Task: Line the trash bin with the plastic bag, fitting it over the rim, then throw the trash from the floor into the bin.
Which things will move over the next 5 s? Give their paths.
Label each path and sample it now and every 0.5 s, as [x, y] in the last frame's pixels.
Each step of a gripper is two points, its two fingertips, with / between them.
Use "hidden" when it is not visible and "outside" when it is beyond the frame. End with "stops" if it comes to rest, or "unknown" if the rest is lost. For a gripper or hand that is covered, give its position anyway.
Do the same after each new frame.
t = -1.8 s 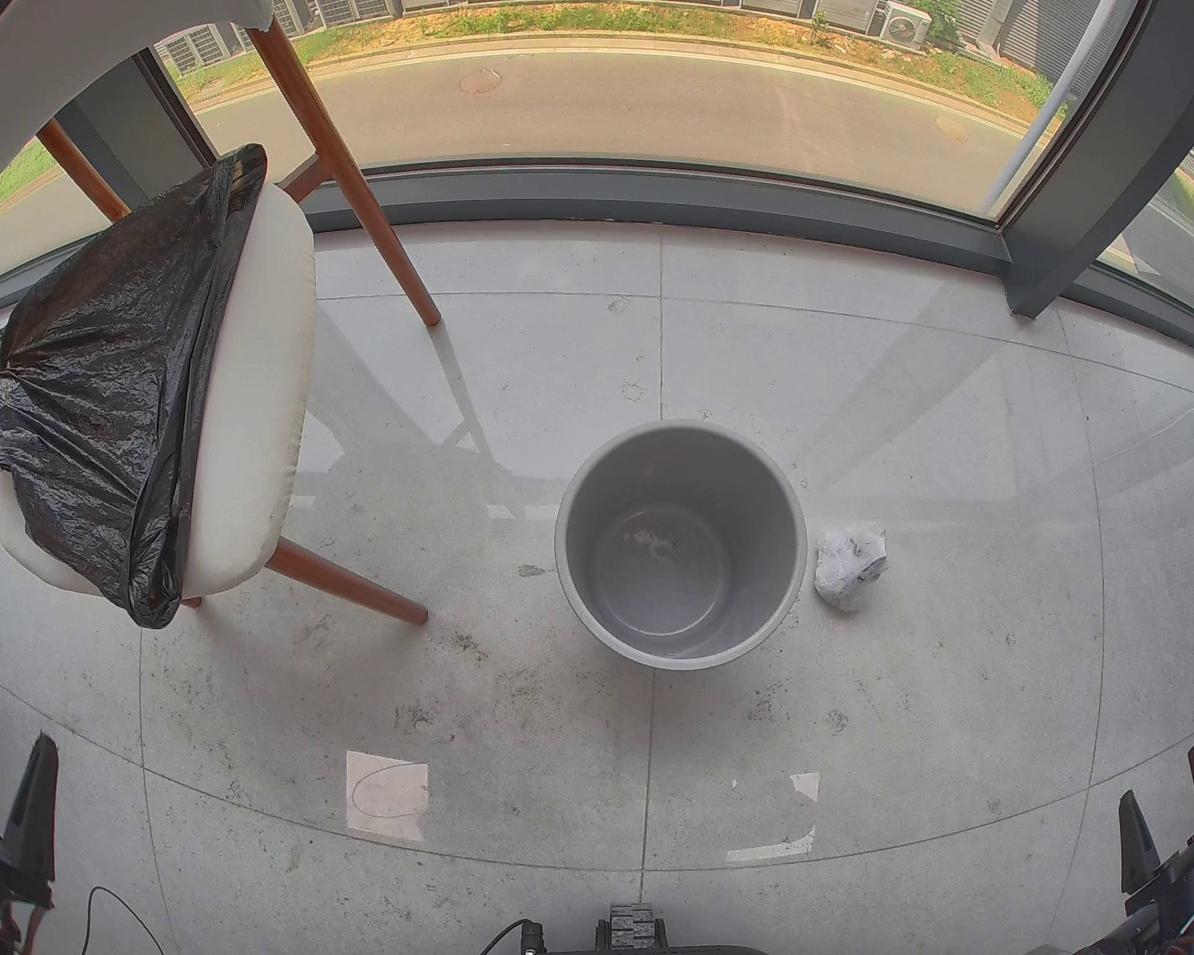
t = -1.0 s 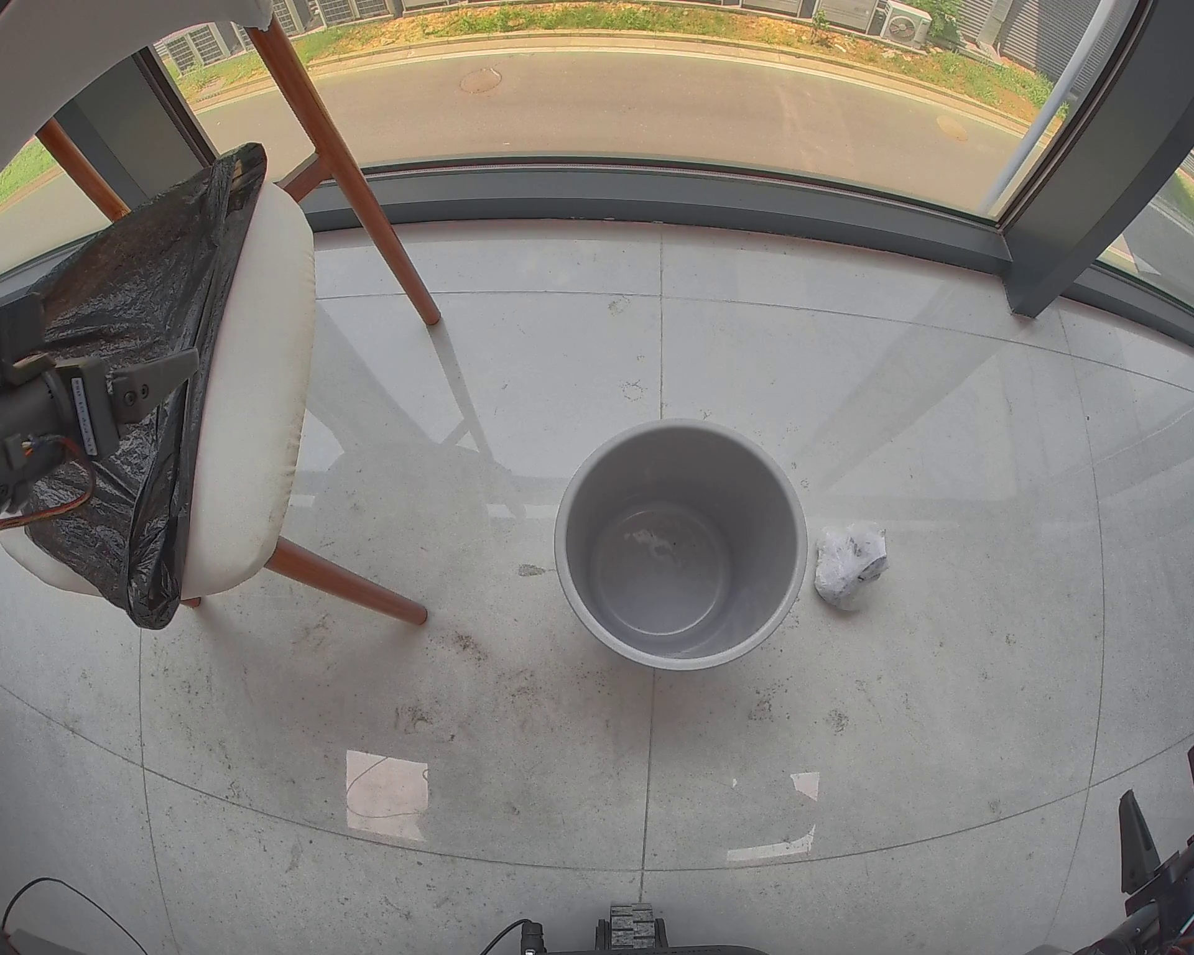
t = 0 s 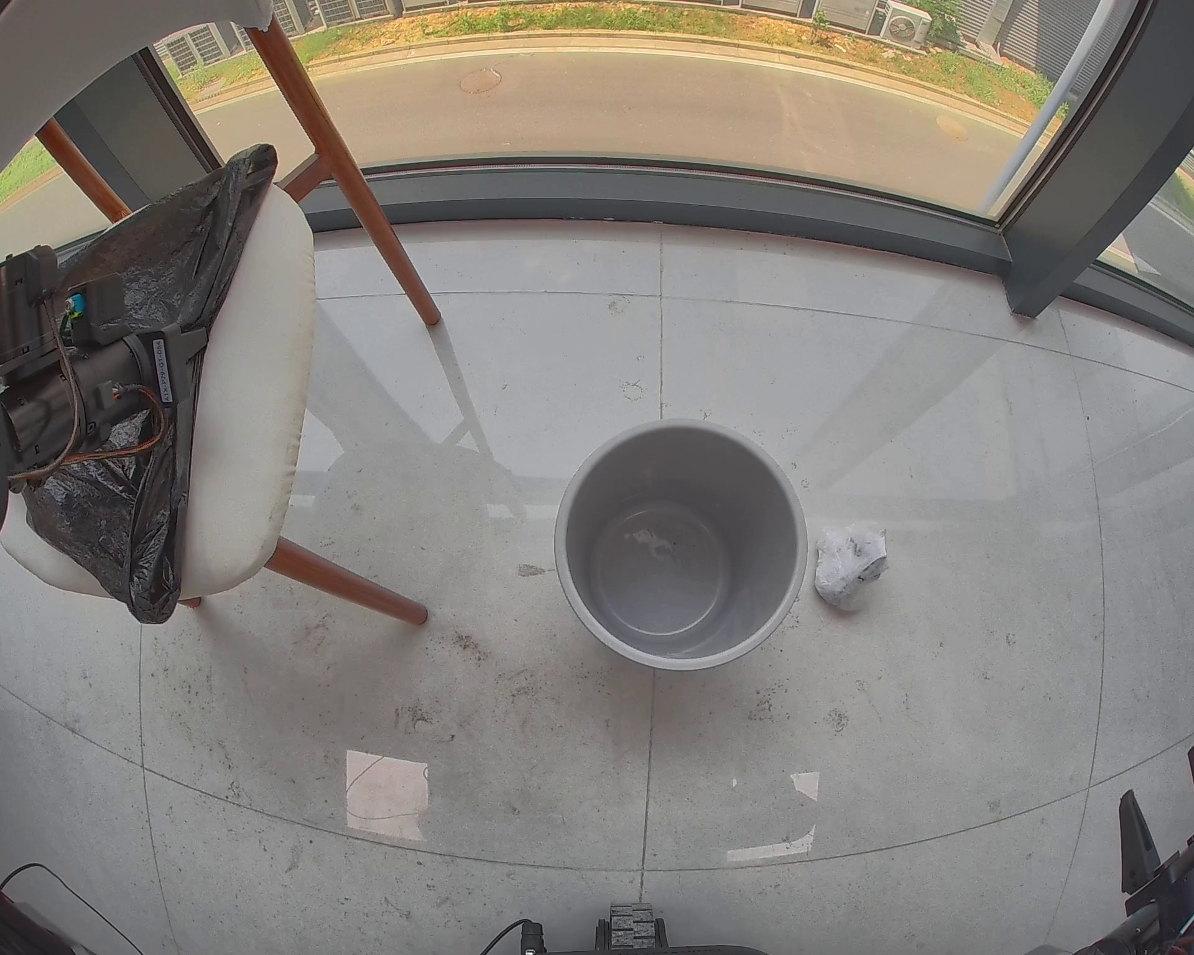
black plastic bag: [127, 379] [120, 387] [130, 394] [164, 401] [377, 409] [662, 504] [780, 578] [746, 535] [724, 507] [724, 560] [724, 563]
robot's left gripper: [196, 343]/[203, 342] [198, 333]/[201, 332] [129, 342]/[130, 339] [151, 389]/[148, 384] [390, 434]/[387, 434] [780, 481]/[786, 482] [851, 533]/[856, 534] [766, 498]/[771, 499] [761, 469]/[766, 471] [785, 527]/[790, 529] [781, 536]/[786, 539]
robot's right gripper: [1128, 793]/[1190, 753] [1128, 793]/[1190, 754] [1128, 793]/[1190, 754] [1127, 793]/[1190, 754] [1126, 795]/[1189, 754] [1158, 770]/outside outside outside [1097, 403]/[1121, 447] [878, 321]/[950, 398] [898, 311]/[966, 390]

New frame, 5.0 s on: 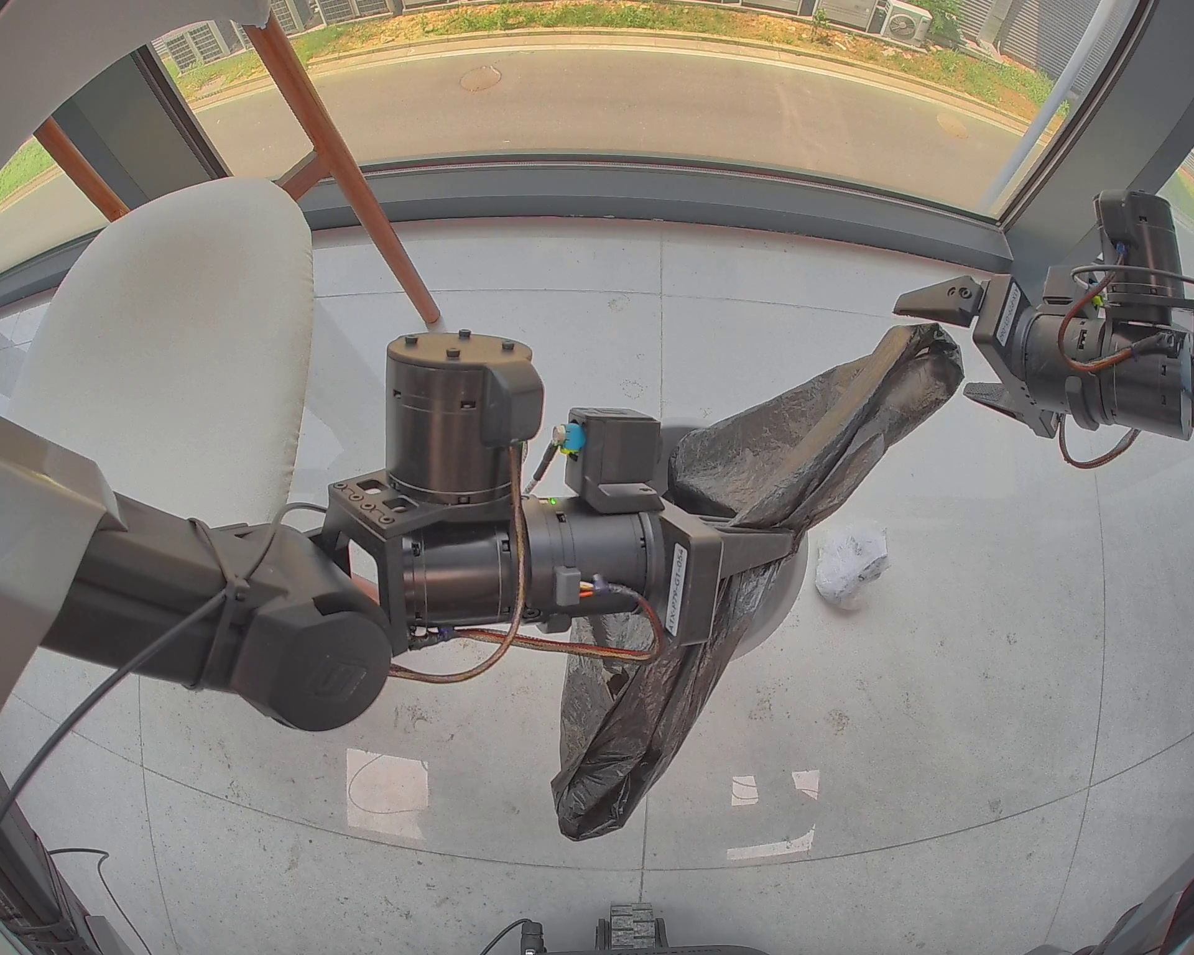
black plastic bag: [724, 563] [713, 559] [703, 554] [693, 551] [689, 556] [685, 560] [696, 568] [720, 575] [734, 571] [738, 552] [724, 520]
robot's left gripper: [781, 536]/[786, 539] [759, 536]/[764, 538] [737, 519]/[741, 522] [741, 516]/[746, 518] [740, 516]/[745, 518] [727, 527]/[732, 529] [700, 544]/[767, 571] [696, 553]/[783, 582] [743, 585]/[750, 587] [740, 496]/[745, 496] [676, 394]/[681, 393]
robot's right gripper: [898, 311]/[966, 390] [914, 327]/[981, 406] [899, 353]/[967, 428] [850, 361]/[923, 431] [809, 376]/[862, 419] [807, 416]/[811, 418] [814, 421]/[817, 422] [827, 459]/[831, 460] [833, 447]/[836, 449] [854, 474]/[858, 474] [838, 438]/[842, 438]

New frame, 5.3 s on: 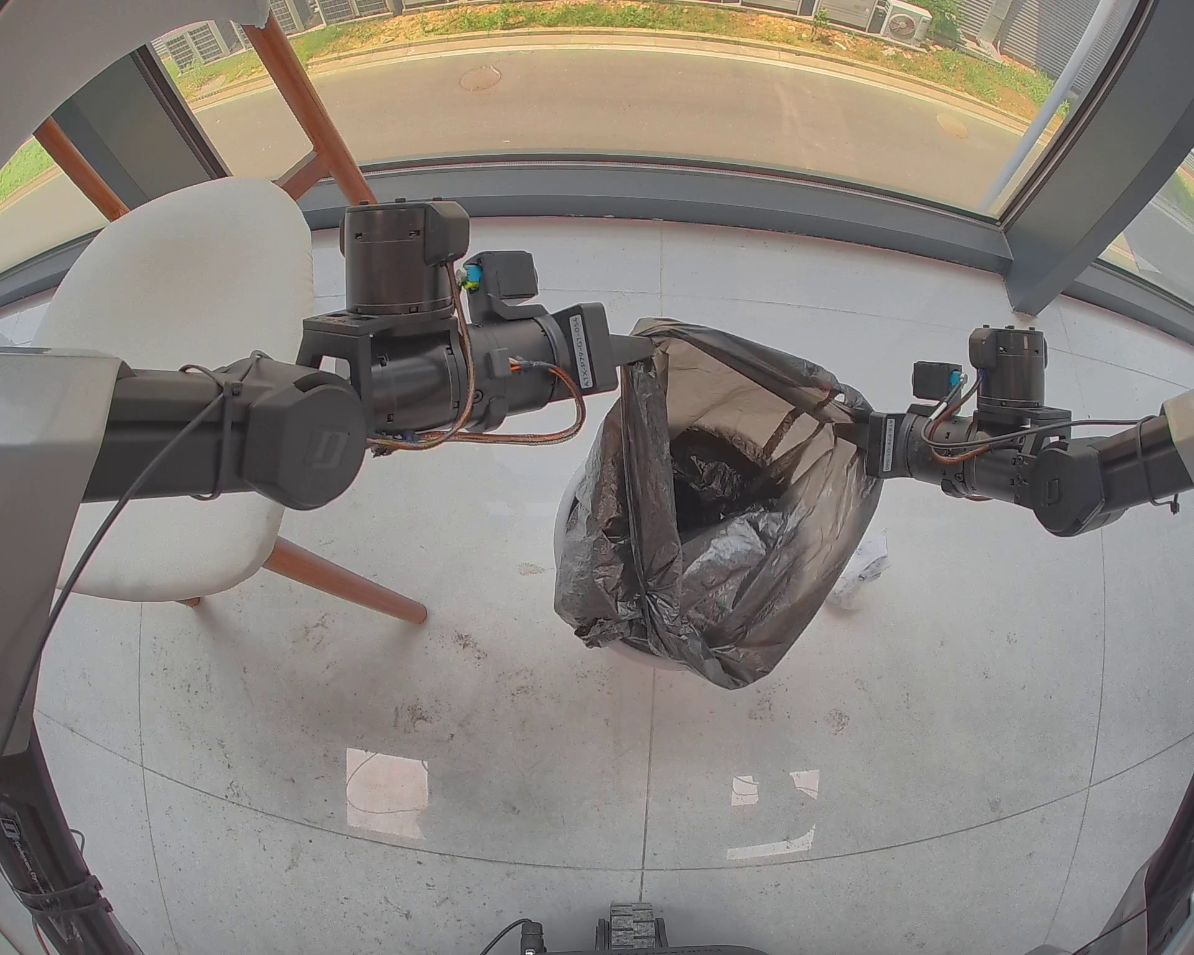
black plastic bag: [713, 504] [701, 507] [698, 515] [684, 527] [678, 536] [676, 539] [675, 541] [677, 538] stops
robot's left gripper: [641, 348]/[646, 346] [659, 371]/[664, 370] [635, 385]/[639, 384] [562, 435]/[566, 434] [505, 507]/[526, 505] [517, 548]/[596, 540] [571, 610]/[663, 586] [600, 588]/[688, 554] [629, 566]/[683, 540] [648, 556]/[652, 554] [613, 586]/[617, 584]
robot's right gripper: [836, 434]/[839, 434] [819, 464]/[860, 462] [847, 554]/[902, 542] [874, 593]/[928, 574] [897, 642]/[950, 618] [900, 651]/[953, 625] [901, 658]/[953, 631] stops

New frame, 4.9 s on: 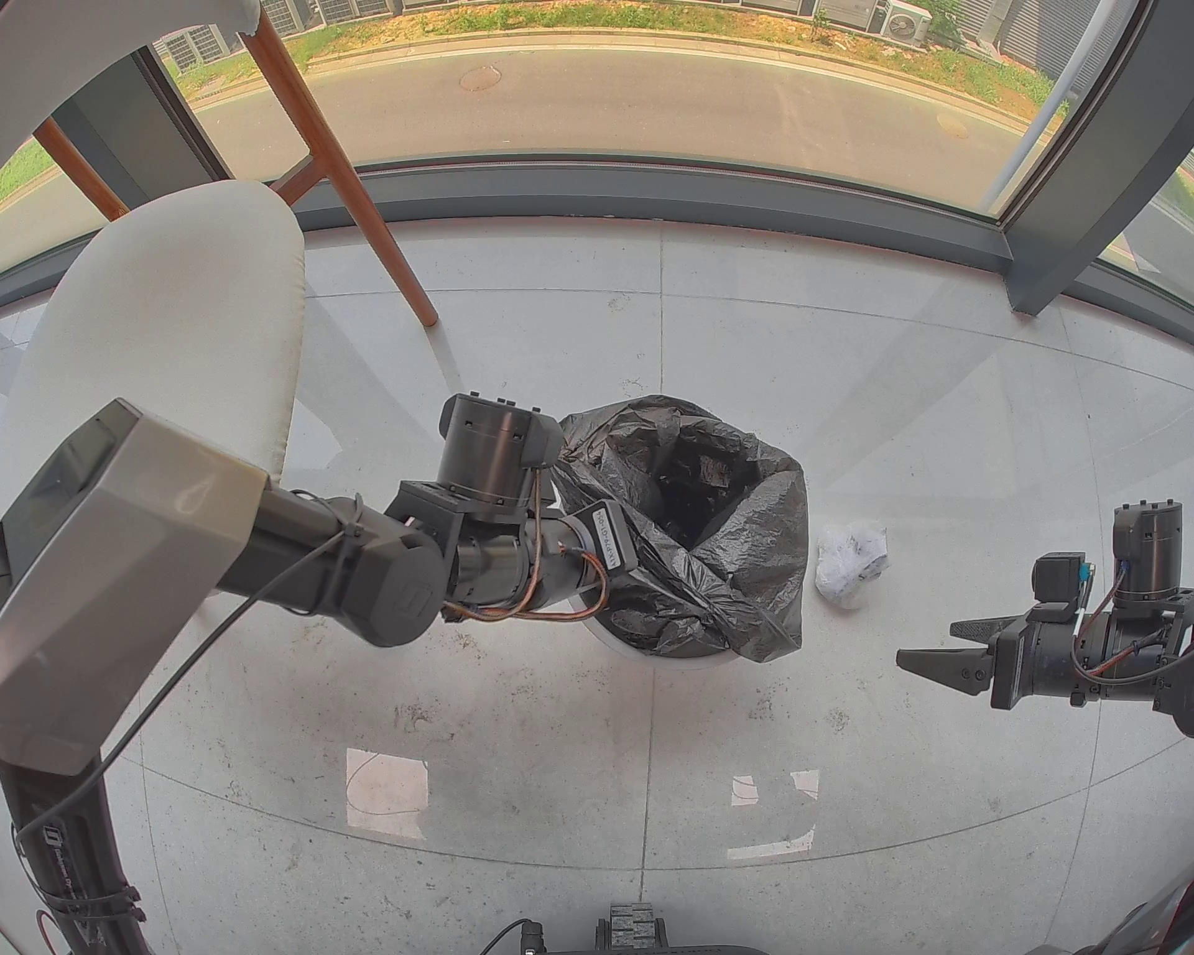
black plastic bag: [679, 528] [679, 536] [679, 545] [679, 545] [679, 545] [678, 543] [678, 540] [676, 547] [674, 558] stops
robot's left gripper: [624, 562]/[628, 560] [598, 625]/[603, 624] [633, 544]/[641, 540] [619, 598]/[712, 543] [633, 619]/[723, 569] [687, 578]/[690, 576] [668, 531]/[672, 528] [594, 680]/[598, 678] [563, 728]/[567, 726] [591, 684]/[598, 680] [578, 678]/[666, 628]
robot's right gripper: [899, 661]/[952, 634] [878, 663]/[932, 634] [871, 681]/[925, 652] [871, 688]/[925, 658] [872, 689]/[926, 660] [876, 678]/[930, 648] [878, 692]/[932, 662] [878, 691]/[931, 661] [882, 692]/[935, 662] [891, 703]/[944, 675] [891, 709]/[944, 680]

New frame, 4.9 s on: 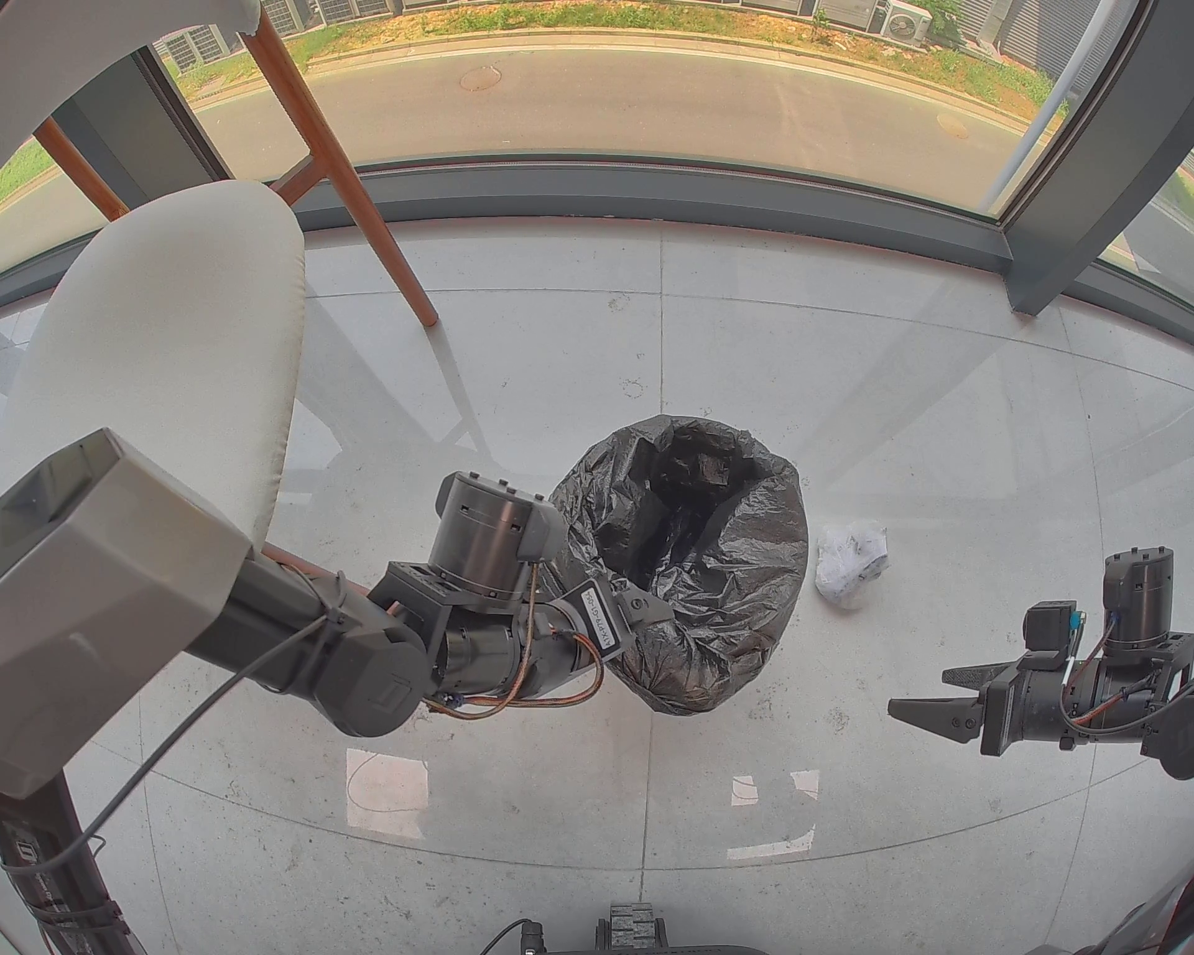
black plastic bag: [674, 558] [674, 558] [672, 558] [672, 560] [672, 560] [651, 564] [631, 569] [623, 573] stops
crumpled white trash: [849, 567] [849, 567] [849, 567] [849, 567] [849, 567] [835, 570] [821, 573] [815, 577] [826, 577] [881, 548] [900, 553]
robot's left gripper: [577, 667]/[665, 617] [560, 719]/[648, 675] [541, 726]/[625, 684] [526, 717]/[603, 673] [526, 780]/[618, 744] [505, 709]/[600, 674] [494, 658]/[600, 656] [457, 637]/[565, 641] [434, 629]/[541, 632] [402, 607]/[505, 605] [342, 576]/[437, 573]
robot's right gripper: [892, 710]/[945, 681] [891, 710]/[944, 681] [891, 710]/[944, 681] [892, 713]/[945, 684] [894, 720]/[948, 691] [900, 618]/[962, 613] [877, 558]/[938, 564] [814, 560]/[873, 562] [819, 581]/[826, 581] [890, 541]/[896, 541] [924, 550]/[928, 550]

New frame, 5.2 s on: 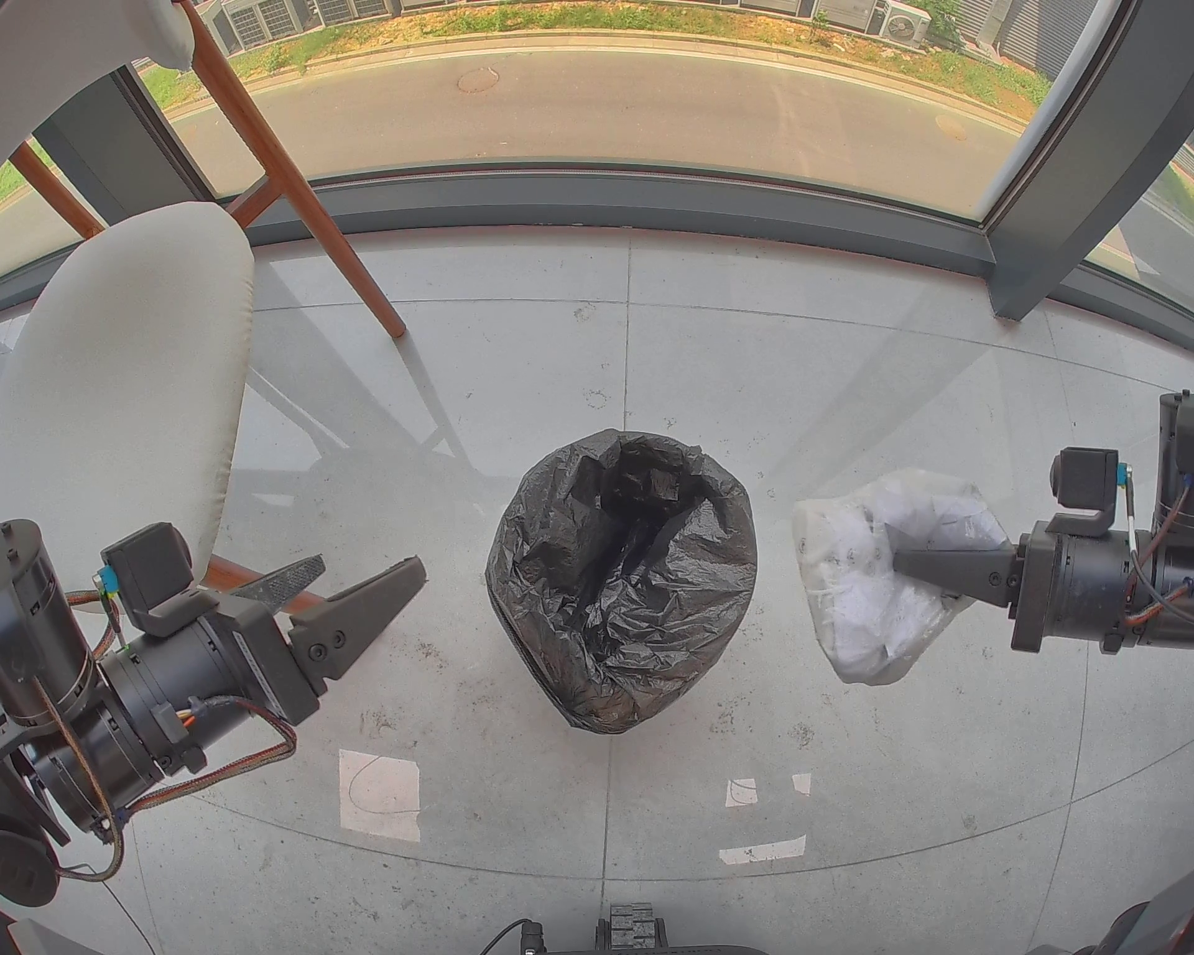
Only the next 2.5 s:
crumpled white trash: [892, 569] [795, 559] [697, 549] [619, 541] stops
robot's left gripper: [323, 569]/[417, 571] [268, 534]/[353, 530] [180, 524]/[253, 512] [72, 664]/[131, 669] [70, 787]/[150, 832] [66, 805]/[154, 855]
robot's right gripper: [898, 565]/[902, 563] [795, 442]/[819, 439] [834, 416]/[902, 422] [1060, 521]/[1102, 519] [1120, 754]/[1175, 708] [1124, 795]/[1187, 755]

